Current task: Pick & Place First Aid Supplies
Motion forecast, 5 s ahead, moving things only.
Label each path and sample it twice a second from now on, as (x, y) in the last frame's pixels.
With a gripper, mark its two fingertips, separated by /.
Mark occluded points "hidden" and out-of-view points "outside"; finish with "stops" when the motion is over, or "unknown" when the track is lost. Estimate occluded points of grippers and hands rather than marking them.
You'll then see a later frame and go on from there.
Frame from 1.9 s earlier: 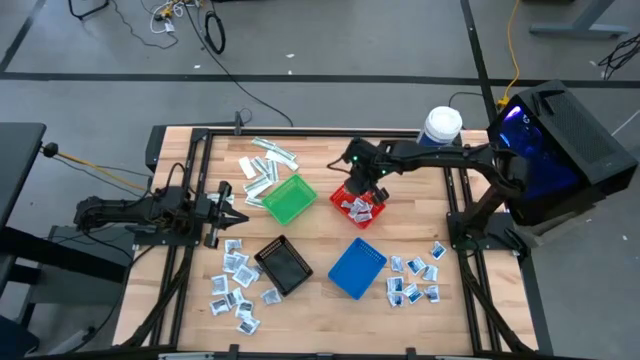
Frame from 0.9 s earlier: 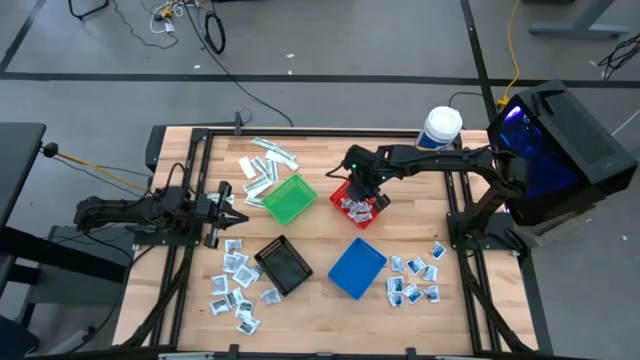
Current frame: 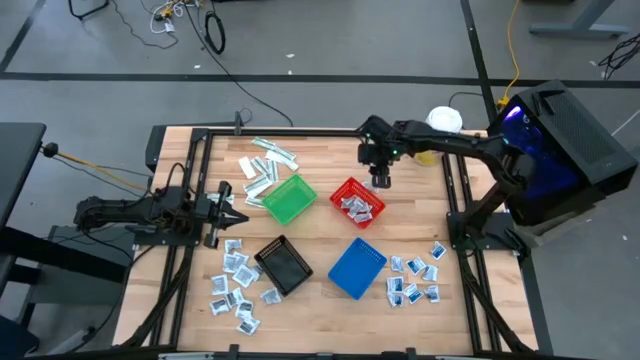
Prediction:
robot's right gripper: (369, 172)/(369, 164) (378, 184)/(377, 173) (376, 188)/(376, 177) (376, 189)/(378, 178) (376, 191)/(378, 181) (376, 187)/(377, 184) (377, 186)/(377, 185) (375, 178)/(375, 178) (374, 171)/(374, 170) (372, 179)/(378, 169) (368, 186)/(374, 172)

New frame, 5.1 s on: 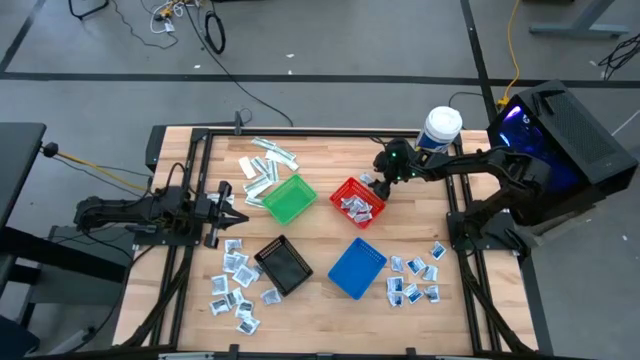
silver ointment packet: (368, 181) (368, 181) (369, 180) (369, 180) (369, 178) (369, 177) (369, 178) (371, 171) (367, 177) (363, 187) (360, 200)
robot's right gripper: (367, 185)/(374, 172) (368, 186)/(374, 172) (371, 188)/(376, 173) (371, 187)/(376, 175) (372, 185)/(374, 179) (373, 183)/(374, 181) (373, 182)/(373, 182) (375, 174)/(375, 174) (374, 171)/(374, 171) (367, 195)/(367, 195) (367, 201)/(367, 201)

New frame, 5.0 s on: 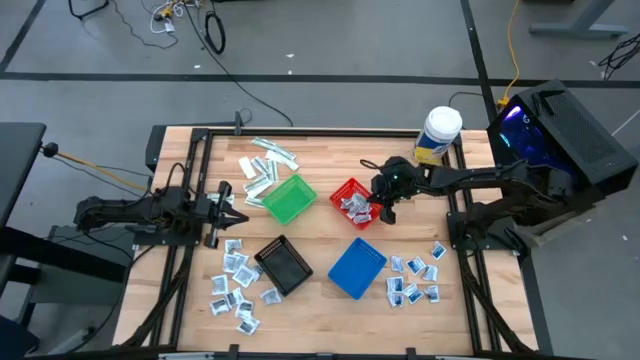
robot's right gripper: (367, 201)/(367, 201) (365, 204)/(365, 200) (371, 204)/(372, 191) (387, 221)/(384, 205) (400, 245)/(393, 229) (397, 251)/(391, 235) (405, 269)/(400, 251) (402, 270)/(397, 248) (399, 275)/(395, 254) stops

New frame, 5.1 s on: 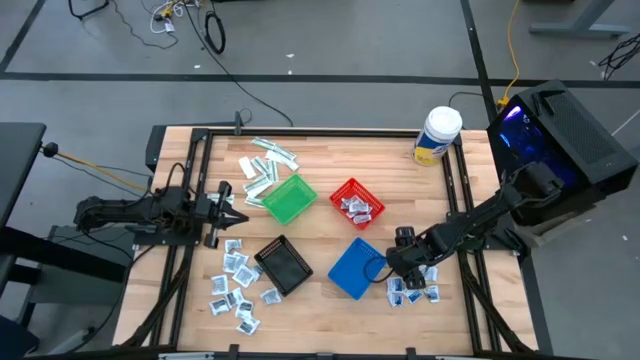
blue and white wipe packet: hidden hidden hidden (397, 259) (385, 263) (365, 266) (359, 272) stops
robot's right gripper: (399, 274)/(395, 254) (398, 271)/(396, 258) (398, 272)/(396, 260) (402, 270)/(400, 258) (393, 272)/(389, 259) (367, 275)/(363, 262) (367, 279)/(361, 259) (393, 285)/(385, 264) (418, 292)/(408, 274) (420, 299)/(409, 280) (419, 302)/(407, 282)

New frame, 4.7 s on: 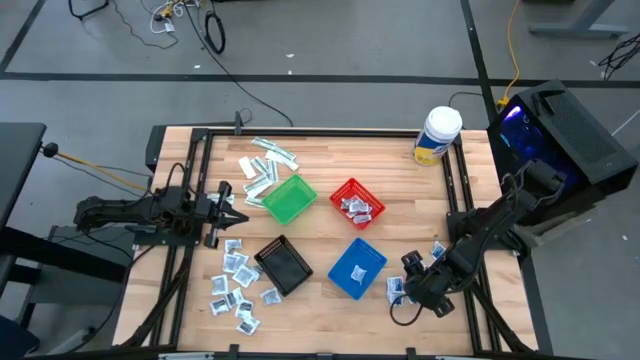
blue and white wipe packet: (412, 293) hidden hidden hidden hidden hidden hidden hidden (423, 276) stops
blue and white wipe packet: (395, 284) (395, 284) (395, 284) (396, 285) (397, 285) (399, 284) (403, 282) (407, 280) stops
robot's right gripper: (420, 303)/(408, 282) (420, 300)/(408, 281) (418, 301)/(407, 282) (417, 298)/(410, 287) (419, 297)/(414, 289) (421, 296)/(416, 288) (429, 294)/(423, 285) (435, 285)/(430, 276) (437, 282)/(432, 274) (438, 282)/(432, 273) (435, 290)/(428, 278)

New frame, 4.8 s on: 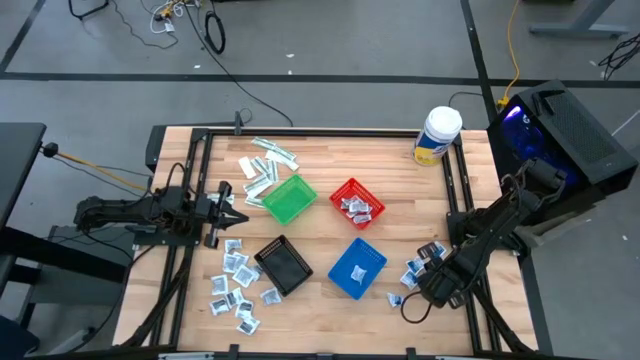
blue and white wipe packet: (423, 275) (424, 274) (425, 274) (425, 274) (427, 273) (431, 269) (418, 267) (391, 263) (367, 268) (358, 266) (357, 270)
robot's right gripper: (436, 284)/(431, 276) (437, 290)/(429, 274) (438, 290)/(432, 278) (436, 286)/(432, 279) (436, 285)/(434, 280) (436, 283)/(436, 283) (424, 279)/(424, 279) (397, 268)/(397, 268) (367, 276)/(367, 276) (363, 271)/(363, 271) (364, 272)/(363, 270)

